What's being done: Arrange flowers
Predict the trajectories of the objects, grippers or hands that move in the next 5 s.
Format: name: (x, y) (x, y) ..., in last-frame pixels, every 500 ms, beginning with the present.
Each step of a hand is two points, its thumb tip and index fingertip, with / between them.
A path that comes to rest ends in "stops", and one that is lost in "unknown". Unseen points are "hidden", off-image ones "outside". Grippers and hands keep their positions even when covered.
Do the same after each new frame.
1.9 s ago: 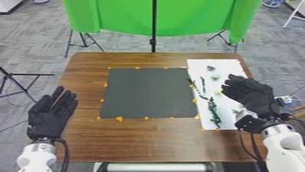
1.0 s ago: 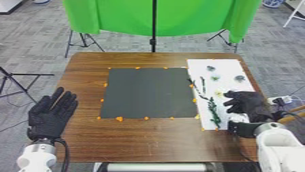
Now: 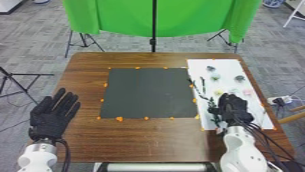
leafy green sprig: (214, 113) (199, 108) (183, 103) (166, 100) (148, 103) (130, 105) (119, 107) stops
thin branched stem with olive buds: (250, 115) (250, 115) (250, 115) (250, 115) (250, 115) (250, 115) (250, 115) hidden (250, 115) (250, 115) (245, 110)
left: (49, 97)/(63, 89) (43, 101)/(57, 92) (37, 104)/(52, 95) (35, 105)/(50, 96) (39, 101)/(54, 93) (43, 98)/(58, 89) (42, 98)/(56, 89) (35, 103)/(50, 94) (33, 104)/(48, 94) (33, 105)/(48, 95) (34, 106)/(48, 97)
right: (209, 110)/(220, 106) (195, 102)/(203, 98) (180, 94)/(187, 91) (164, 90)/(170, 87) (148, 94)/(153, 91) (131, 98)/(135, 94) (124, 97)/(129, 92) (195, 80)/(208, 69) (258, 97)/(272, 94) (253, 114)/(261, 110) (247, 113)/(253, 110)

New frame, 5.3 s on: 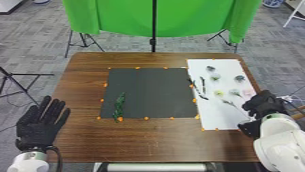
thin branched stem with olive buds: (241, 104) (199, 92) (151, 100) (149, 102) (147, 104) (145, 104) (141, 106) (143, 106) (147, 103) stops
left: (34, 107)/(48, 97) (37, 104)/(52, 95) (45, 102)/(60, 93) (52, 97)/(66, 89) (60, 96)/(74, 89) (63, 96)/(77, 89) (63, 96)/(76, 89) (58, 98)/(72, 90) (53, 101)/(66, 93) (48, 104)/(62, 95) (48, 105)/(62, 96)
right: (243, 107)/(249, 103) (198, 94)/(204, 91) (151, 101)/(155, 97) (147, 102)/(152, 97) (144, 105)/(149, 100) (142, 105)/(146, 100) (140, 105)/(145, 100) (140, 103)/(146, 99) (144, 100)/(150, 97) (149, 101)/(158, 97) (145, 110)/(153, 105)

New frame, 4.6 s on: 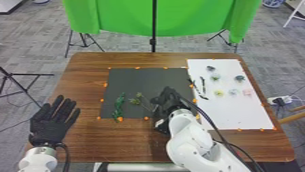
dark forked sprig: (199, 88) (199, 88) hidden hidden hidden (197, 92) (186, 99) (175, 103) (171, 104) stops
left: (47, 105)/(61, 96) (49, 105)/(62, 96) (47, 105)/(61, 97) (46, 106)/(60, 97) (49, 108)/(62, 99) (51, 108)/(64, 100) stops
right: (151, 101)/(160, 97) (143, 112)/(151, 107) (167, 95)/(176, 90) (187, 82)/(197, 77) (193, 84)/(199, 78) (196, 87)/(200, 82) (189, 93)/(194, 89) (178, 97)/(183, 94) (175, 98)/(181, 95) (184, 92)/(194, 88) (206, 86)/(212, 79)

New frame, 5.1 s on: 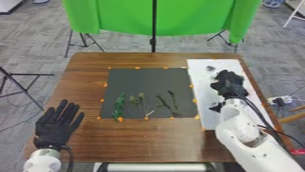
yellow flower: hidden hidden hidden (213, 97) hidden hidden hidden (107, 100) (108, 101) stops
right: (211, 86)/(215, 78) (212, 96)/(216, 90) (208, 89)/(212, 87) (205, 87)/(209, 86) (204, 92)/(209, 89) (189, 96)/(192, 91) (151, 97)/(152, 91) (114, 98)/(111, 92) (116, 92)/(117, 83) (136, 88)/(141, 78) (171, 90)/(176, 82)

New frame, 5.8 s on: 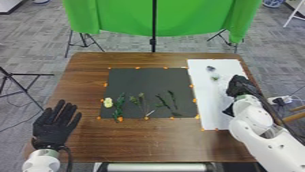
pale blue flower: hidden (144, 75) (138, 79) (128, 86) hidden (131, 88) stops
pink flower: hidden (248, 93) (248, 93) (248, 93) (248, 93) (248, 93) (247, 93) (246, 93) (233, 90) (197, 83) (147, 83)
left: (49, 109)/(62, 101) (52, 109)/(66, 101) (55, 107)/(69, 99) (59, 104)/(72, 97) (60, 103)/(73, 97) (58, 105)/(71, 98) (56, 106)/(69, 98) (54, 106)/(67, 99) (53, 107)/(66, 100) (55, 109)/(68, 101) (55, 109)/(69, 101)
right: (227, 93)/(230, 89) (169, 81)/(170, 76) (139, 80)/(139, 75) (129, 87)/(128, 82) (123, 88)/(122, 79) (134, 75)/(135, 65) (173, 80)/(175, 71) (219, 89)/(221, 83) (234, 92)/(237, 87) (200, 85)/(201, 80) (151, 85)/(148, 78)

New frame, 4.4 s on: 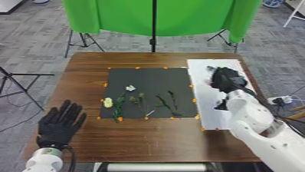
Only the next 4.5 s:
pink flower: (209, 83) (149, 83) (137, 85) (138, 88) (139, 91) (139, 94) stops
white flower with green base: hidden (215, 77) (215, 77) hidden hidden hidden hidden hidden (149, 89) (145, 97)
right: (212, 86)/(213, 80) (153, 85)/(151, 78) (141, 86)/(137, 78) (159, 79)/(157, 71) (177, 72)/(178, 63) (194, 68)/(196, 58) (204, 76)/(205, 68) (204, 83)/(203, 78) (161, 90)/(158, 83) (147, 99)/(144, 92)

